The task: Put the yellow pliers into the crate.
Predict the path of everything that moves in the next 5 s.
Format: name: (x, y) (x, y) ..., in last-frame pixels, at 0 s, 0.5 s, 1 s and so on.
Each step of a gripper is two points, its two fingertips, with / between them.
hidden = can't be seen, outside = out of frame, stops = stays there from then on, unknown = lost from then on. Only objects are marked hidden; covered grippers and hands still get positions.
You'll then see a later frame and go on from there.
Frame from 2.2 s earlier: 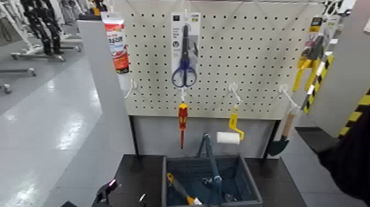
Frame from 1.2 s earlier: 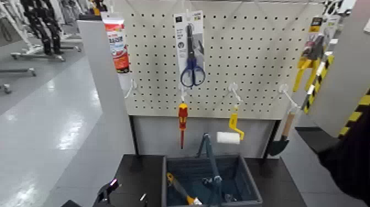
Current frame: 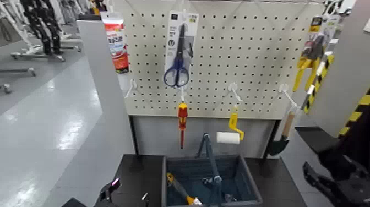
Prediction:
packaged yellow pliers: (314, 50) (314, 50) (314, 50) (314, 50) (314, 50) (314, 50) (314, 49) (313, 47) (311, 46) (313, 42) (317, 36)
robot's left gripper: (119, 183)/(148, 197) (119, 182)/(148, 196) (120, 180)/(148, 195) (122, 179)/(150, 194) stops
robot's right gripper: (307, 166)/(344, 160) (315, 140)/(349, 133) (321, 112)/(354, 104) (323, 89)/(352, 80) (317, 77)/(338, 68) (309, 68)/(323, 58) (300, 65)/(306, 57) (293, 56)/(295, 54) (291, 55)/(292, 54) (290, 52)/(291, 51) (295, 45)/(296, 45)

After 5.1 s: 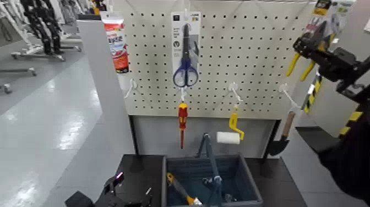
packaged yellow pliers: (317, 35) (299, 59) (280, 84) (262, 108) (254, 138) (248, 153) (238, 172) (234, 179) (235, 178) stops
robot's right gripper: (296, 44)/(297, 43) (285, 48)/(286, 48) (260, 77)/(261, 76) (244, 115)/(245, 114) (240, 145)/(240, 144) (235, 160)/(236, 159) (228, 162)/(230, 161) (227, 166)/(237, 159) (229, 169)/(242, 158) (234, 165)/(255, 154) (247, 190)/(278, 179)

